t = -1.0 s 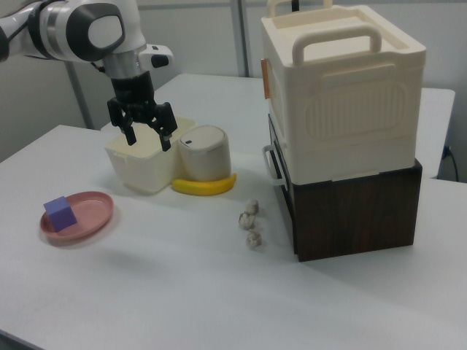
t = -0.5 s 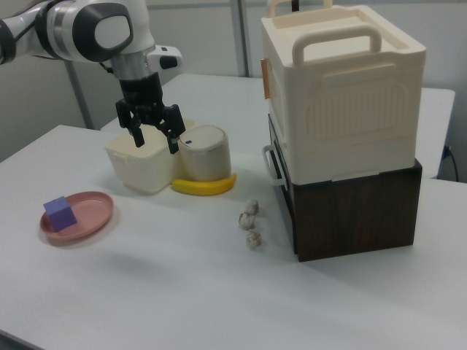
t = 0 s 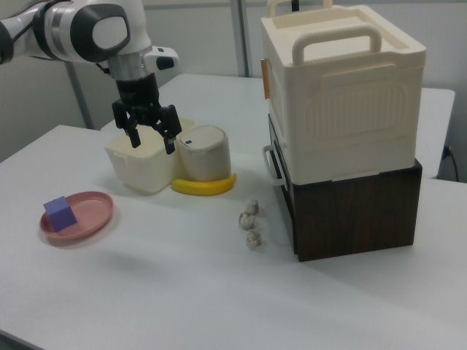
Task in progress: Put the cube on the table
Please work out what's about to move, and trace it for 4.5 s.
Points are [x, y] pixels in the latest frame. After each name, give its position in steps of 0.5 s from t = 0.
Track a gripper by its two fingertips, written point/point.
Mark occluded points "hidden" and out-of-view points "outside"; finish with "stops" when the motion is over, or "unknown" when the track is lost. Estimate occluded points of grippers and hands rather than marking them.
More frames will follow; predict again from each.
purple cube: [60, 214] [60, 214] [60, 214] [60, 214] [59, 214] [81, 210] [126, 200] [136, 210] [145, 222] [153, 231]
gripper: [170, 151]/[139, 146] [134, 162]/[102, 161] [90, 176]/[55, 180] [76, 191]/[42, 202] [77, 209]/[46, 221] [72, 203]/[54, 211] [129, 199]/[110, 203] [171, 214]/[140, 214] [174, 171]/[147, 167] [177, 157]/[151, 151]

